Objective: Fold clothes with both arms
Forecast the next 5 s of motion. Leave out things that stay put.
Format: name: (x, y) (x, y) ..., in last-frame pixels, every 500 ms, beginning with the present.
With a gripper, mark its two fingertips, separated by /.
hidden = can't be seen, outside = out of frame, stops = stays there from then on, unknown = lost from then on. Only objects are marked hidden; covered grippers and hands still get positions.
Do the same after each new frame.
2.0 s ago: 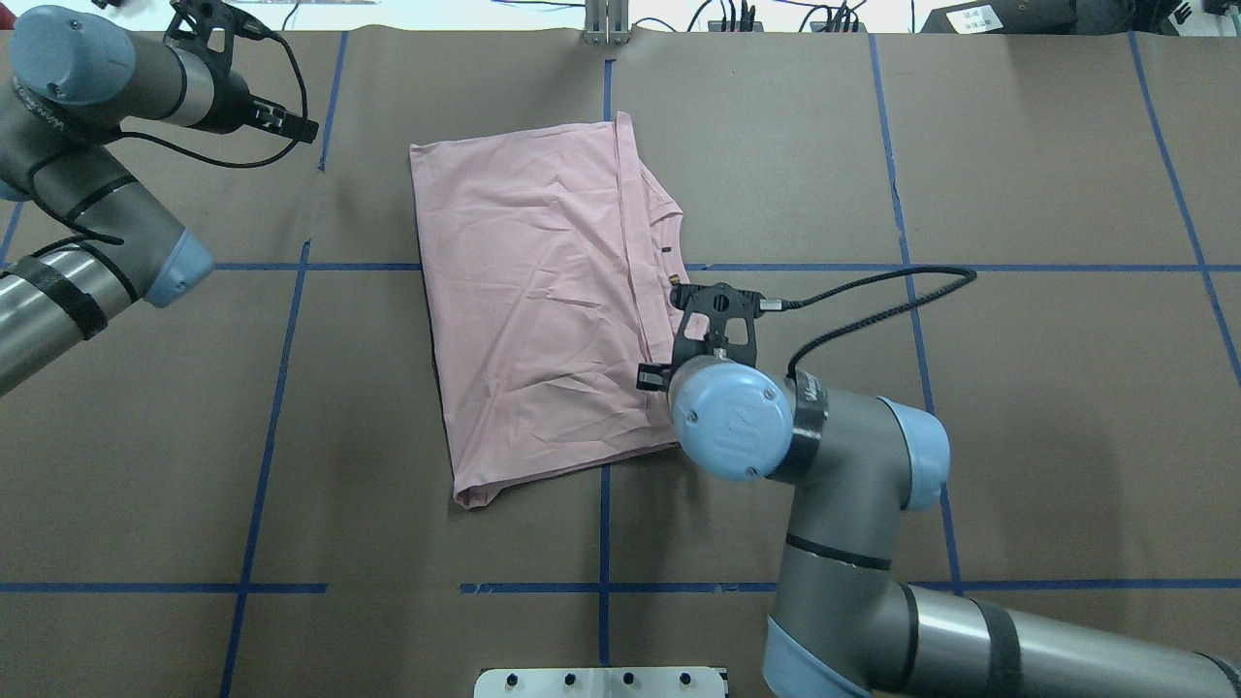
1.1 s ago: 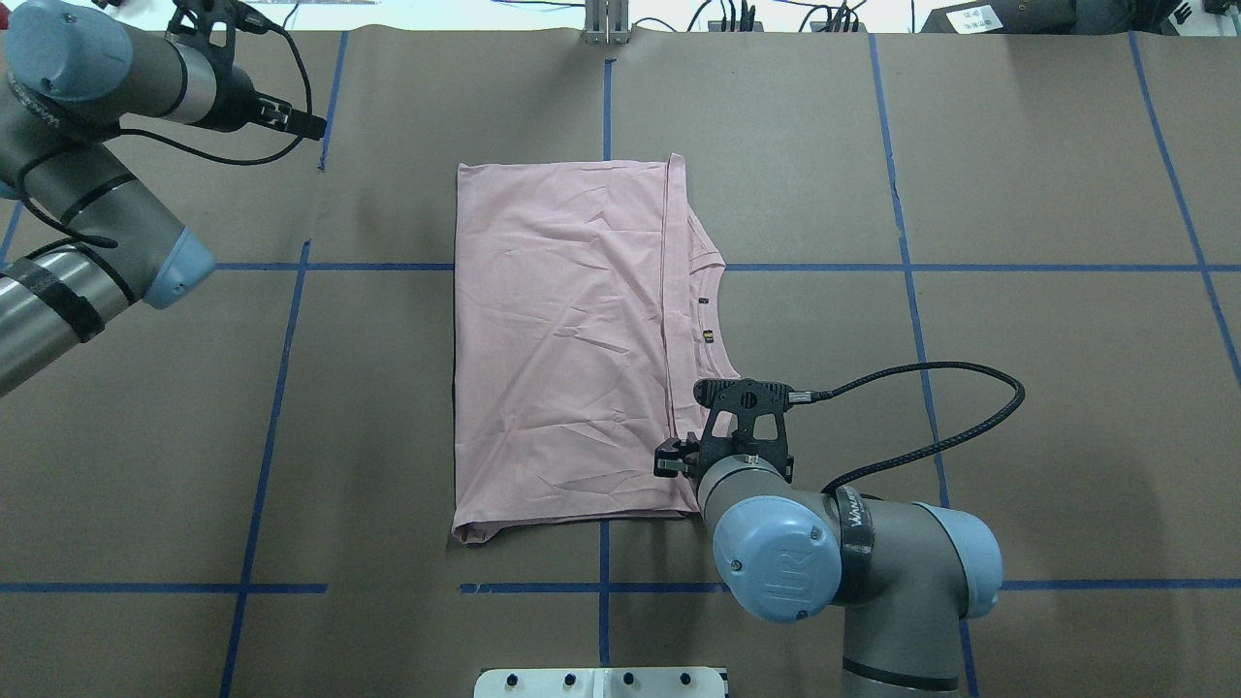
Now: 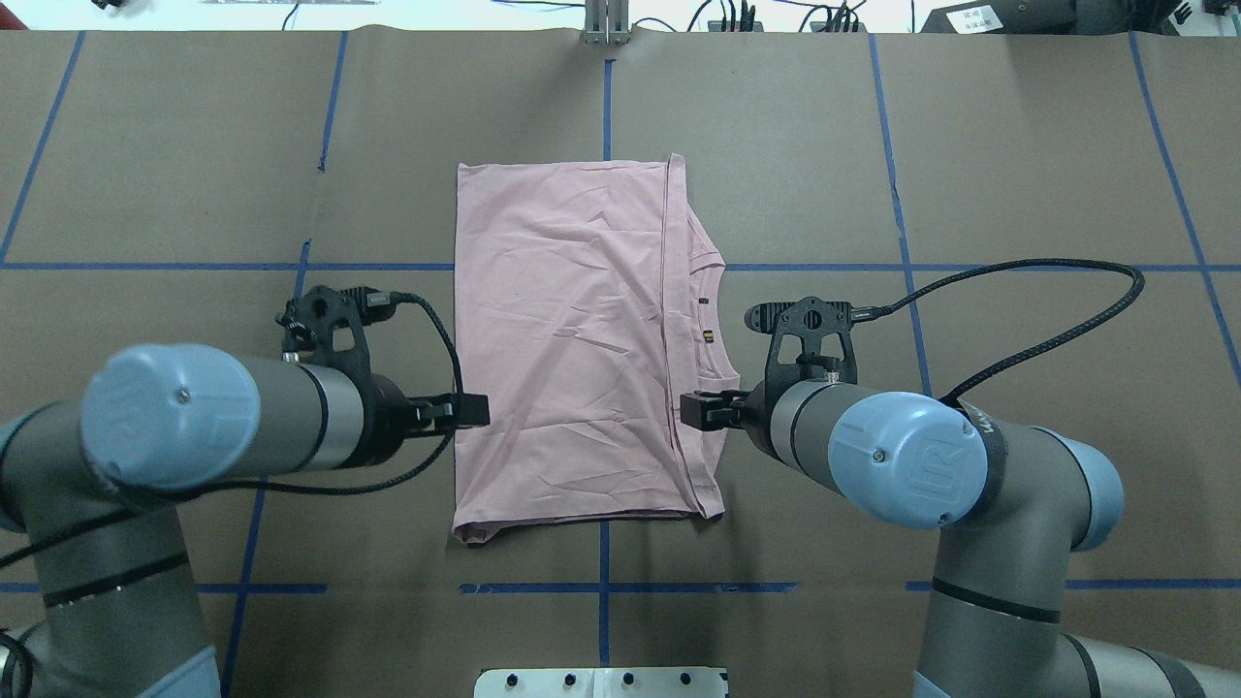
robot's left gripper: (402, 419)/(478, 409) (442, 502)/(491, 490) (446, 524)/(492, 513) (451, 528)/(491, 519) (477, 523)/(478, 522) stops
robot's right gripper: (698, 401)/(776, 398) (698, 397)/(776, 394) (698, 397)/(776, 394) (699, 397)/(777, 394) (695, 398)/(773, 397) (670, 403)/(737, 416) (666, 440)/(721, 458) (654, 462)/(702, 478) (646, 469)/(695, 485) (660, 477)/(710, 493) (663, 484)/(712, 499)

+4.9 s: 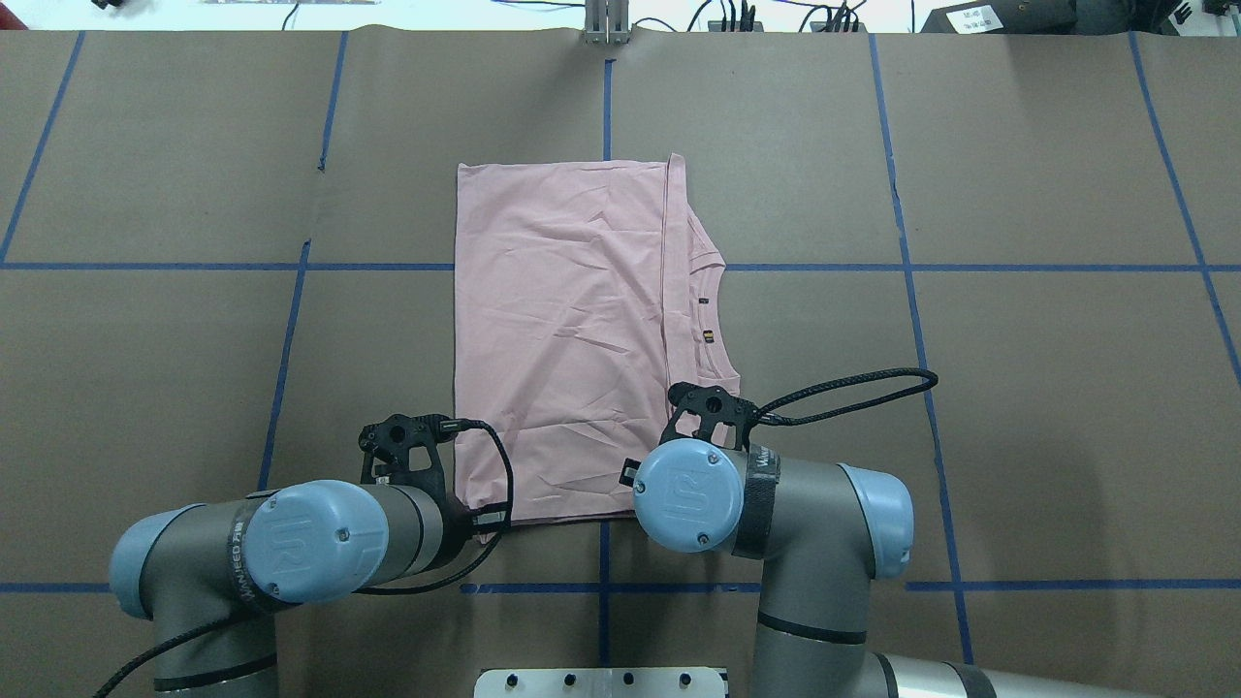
pink shirt: (584, 341) (585, 343) (586, 343) (586, 343) (604, 411) (612, 422) (615, 398) (617, 378) (617, 363) stops
robot's left gripper: (479, 520)/(480, 520) (479, 520)/(480, 520) (481, 520)/(482, 520) (490, 510)/(491, 510) (475, 526)/(476, 526) (467, 473)/(468, 473) (465, 350)/(466, 350) (477, 308)/(479, 308) (470, 277)/(485, 278) (426, 237)/(488, 247) (416, 233)/(484, 246)
robot's right gripper: (663, 483)/(712, 499) (672, 486)/(700, 496) (678, 489)/(682, 491) (669, 485)/(673, 487) (704, 505)/(708, 507) (714, 507)/(719, 509) (698, 418)/(702, 420) (680, 335)/(683, 337) (679, 273)/(702, 279) (652, 249)/(718, 262) (611, 334)/(680, 339)

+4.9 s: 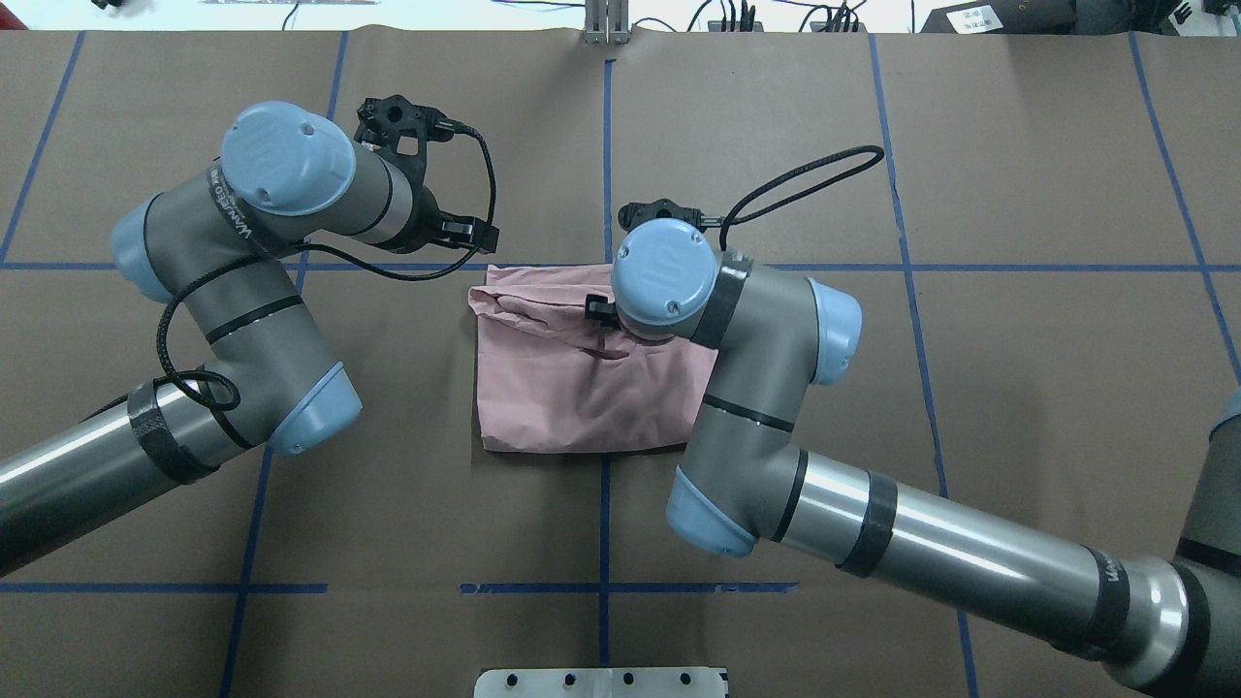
robot's left gripper: (416, 233)/(484, 246) (415, 234)/(483, 246) (411, 237)/(480, 248) (438, 286)/(506, 293) (472, 342)/(540, 348) (452, 294)/(519, 299) (383, 179)/(451, 191) (340, 151)/(414, 173) (70, 37)/(154, 93) outside outside
robot's right gripper: (613, 322)/(682, 328) (633, 332)/(701, 331) (684, 234)/(750, 235) (720, 154)/(792, 155) (729, 153)/(802, 155) (738, 159)/(810, 160) (747, 166)/(819, 167) (798, 158)/(871, 154) (1022, 101)/(1095, 83) outside outside

